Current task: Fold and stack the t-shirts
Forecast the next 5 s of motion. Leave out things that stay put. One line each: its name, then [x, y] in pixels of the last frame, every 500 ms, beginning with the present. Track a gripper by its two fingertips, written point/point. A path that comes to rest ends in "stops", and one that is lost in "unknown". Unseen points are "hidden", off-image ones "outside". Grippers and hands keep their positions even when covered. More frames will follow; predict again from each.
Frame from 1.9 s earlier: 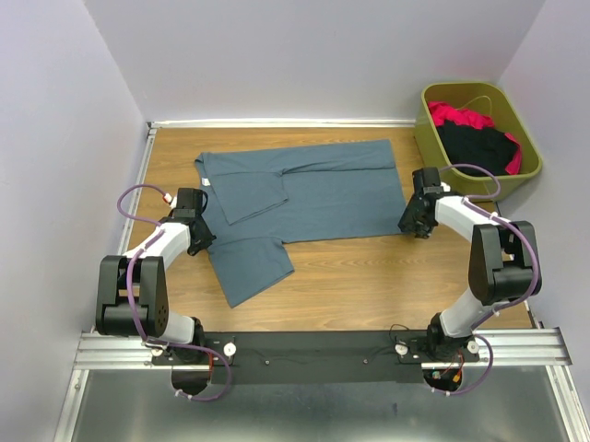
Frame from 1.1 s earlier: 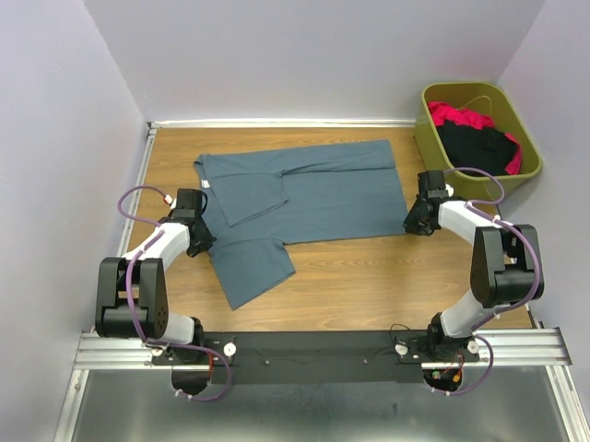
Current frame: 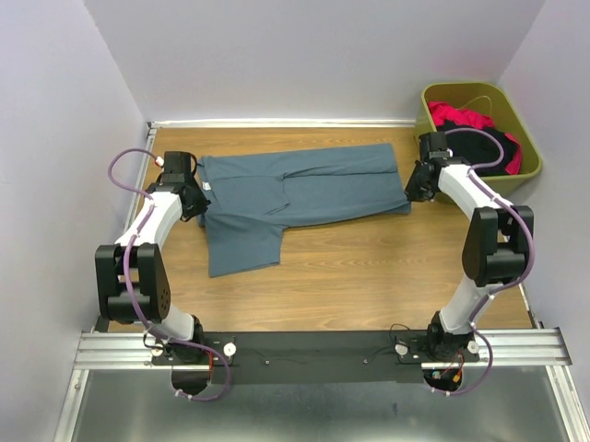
robot's left gripper: [203, 210]/[203, 210] [203, 195]/[203, 195] [206, 184]/[206, 184] [204, 183]/[204, 183] [206, 186]/[206, 186] [206, 186]/[206, 186] [204, 188]/[204, 188] [194, 192]/[207, 183] [200, 201]/[204, 199] [201, 214]/[204, 212] [190, 235]/[201, 228]
robot's right gripper: [411, 199]/[411, 199] [407, 186]/[407, 186] [406, 180]/[406, 180] [406, 176]/[406, 176] [405, 174]/[405, 174] [404, 172]/[404, 172] [401, 168]/[402, 169] [392, 165]/[404, 169] [372, 174]/[378, 176] [373, 193]/[379, 195] [379, 211]/[387, 213]

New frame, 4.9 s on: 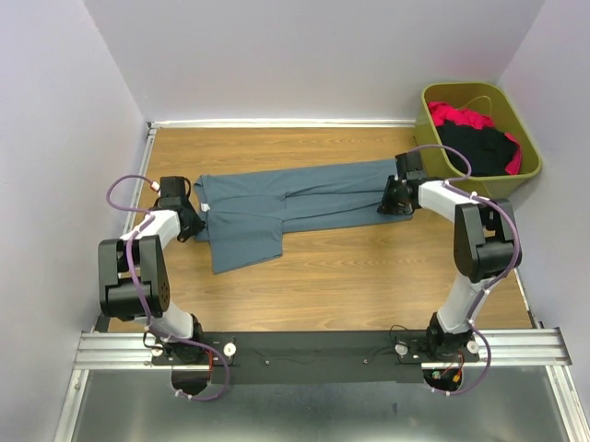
blue-grey t-shirt: [289, 207] [289, 207] [289, 207] [289, 207] [289, 207] [289, 206] [296, 201] stops
robot's left gripper: [194, 233]/[201, 229] [188, 241]/[203, 232] [196, 255]/[211, 246] [207, 260]/[223, 252] [212, 265]/[225, 258] [220, 262]/[220, 262] [218, 217]/[218, 217] [217, 176]/[217, 176] [222, 174]/[222, 174] [221, 183]/[221, 183] [218, 193]/[225, 190]
robot's right gripper: [379, 209]/[385, 212] [320, 221]/[330, 217] [270, 250]/[279, 240] [273, 252]/[276, 249] [273, 250]/[273, 250] [273, 250]/[273, 250] [271, 233]/[271, 233] [276, 184]/[276, 184] [279, 186]/[279, 186] [276, 192]/[277, 192] [275, 197]/[282, 192]

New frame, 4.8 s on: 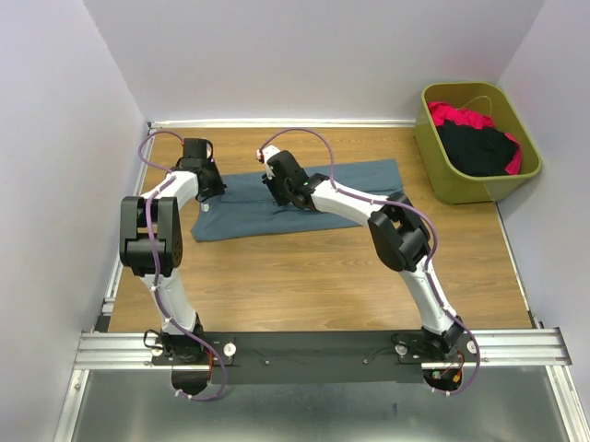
blue-grey t-shirt: [299, 199] [299, 199] [300, 198] [301, 198] [300, 198] [299, 198] [297, 202] [296, 209] stops
robot's left gripper: [222, 191]/[223, 191] [208, 195]/[215, 192] [205, 226]/[208, 224] [204, 223]/[207, 222] [203, 225]/[206, 223] [199, 210]/[202, 208] [203, 216]/[204, 216] [197, 212]/[198, 211] [234, 181]/[236, 180] [268, 195]/[269, 194] [274, 187]/[275, 187]
robot's right gripper: [273, 197]/[279, 193] [286, 196]/[293, 192] [297, 213]/[303, 210] [312, 205]/[318, 203] [315, 184]/[321, 183] [354, 199]/[362, 200] [387, 212]/[396, 215] [380, 243]/[391, 248] [356, 225]/[367, 226] [353, 234]/[363, 233] [342, 253]/[353, 253]

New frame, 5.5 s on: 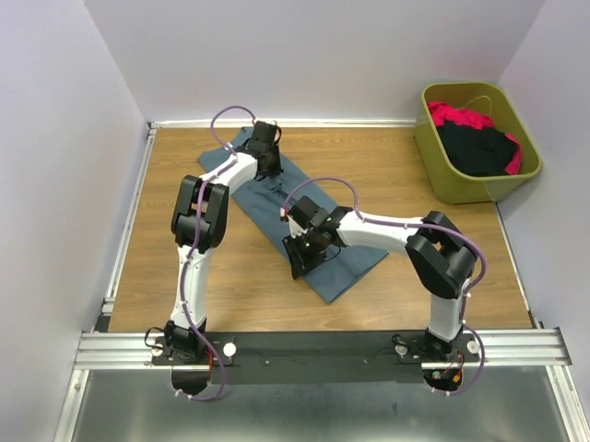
blue-grey t-shirt: [293, 215] [293, 215] [293, 215] [288, 216] [285, 216] [282, 216] [280, 215] [280, 215] [282, 216] stops
robot's left gripper: [276, 171]/[276, 171] [256, 135]/[258, 135] [242, 171]/[244, 170] [245, 170]/[247, 170] [244, 163]/[246, 162] [197, 135]/[207, 132] [208, 207]/[225, 203] [229, 219]/[245, 217] [229, 223]/[245, 221] [231, 226]/[246, 223] [233, 215]/[247, 210]
robot's right gripper: [294, 276]/[304, 271] [307, 244]/[322, 237] [324, 259]/[339, 251] [310, 273]/[324, 266] [286, 274]/[301, 265] [307, 217]/[325, 212] [271, 188]/[280, 186] [258, 189]/[266, 188] [264, 193]/[264, 193] [270, 195]/[270, 195] [276, 191]/[288, 192]

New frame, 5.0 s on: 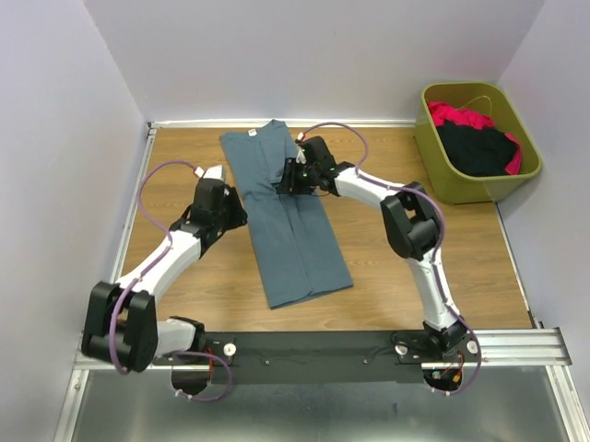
robot's left gripper: [233, 218]/[247, 214] [247, 173]/[255, 171] [258, 174]/[266, 173] [263, 172]/[271, 171] [251, 201]/[263, 199] [253, 285]/[272, 280] [246, 299]/[274, 289] [248, 300]/[275, 291] [251, 305]/[274, 297] [254, 309]/[276, 302] [258, 310]/[276, 304]
robot's right gripper: [276, 192]/[287, 192] [301, 213]/[313, 211] [315, 244]/[328, 243] [321, 253]/[336, 251] [341, 265]/[359, 263] [347, 297]/[365, 294] [344, 292]/[362, 290] [344, 290]/[359, 289] [349, 292]/[357, 291] [348, 294]/[355, 293] [350, 295]/[350, 295]

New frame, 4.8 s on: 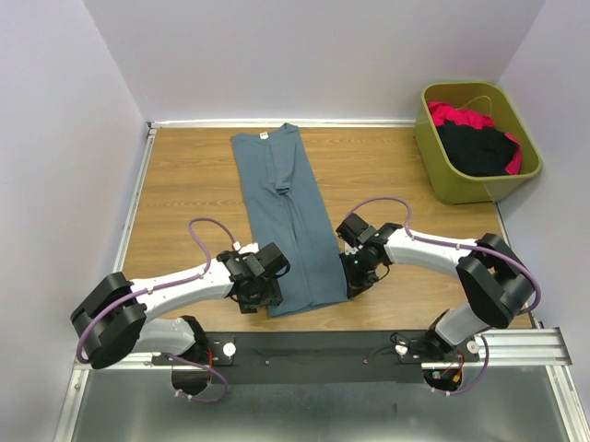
blue-grey t-shirt: [291, 224] [291, 224] [291, 224] [291, 224] [292, 229] [285, 207] [283, 200] [281, 194] [281, 192] stops
robot's left gripper: [256, 311]/[278, 303] [260, 313]/[276, 308] [264, 314]/[276, 310] [272, 313]/[275, 312] [275, 320]/[275, 320] [269, 270]/[269, 270] [254, 235]/[254, 235] [252, 213]/[252, 213] [248, 211]/[248, 211] [250, 208]/[250, 208] [240, 206]/[255, 199]
robot's right gripper: [349, 296]/[351, 295] [350, 295]/[350, 295] [350, 295]/[350, 295] [350, 295]/[350, 295] [353, 302]/[353, 302] [336, 251]/[336, 251] [328, 216]/[328, 216] [325, 203]/[325, 203] [319, 193]/[319, 193] [320, 194]/[320, 194] [314, 189]/[322, 188]

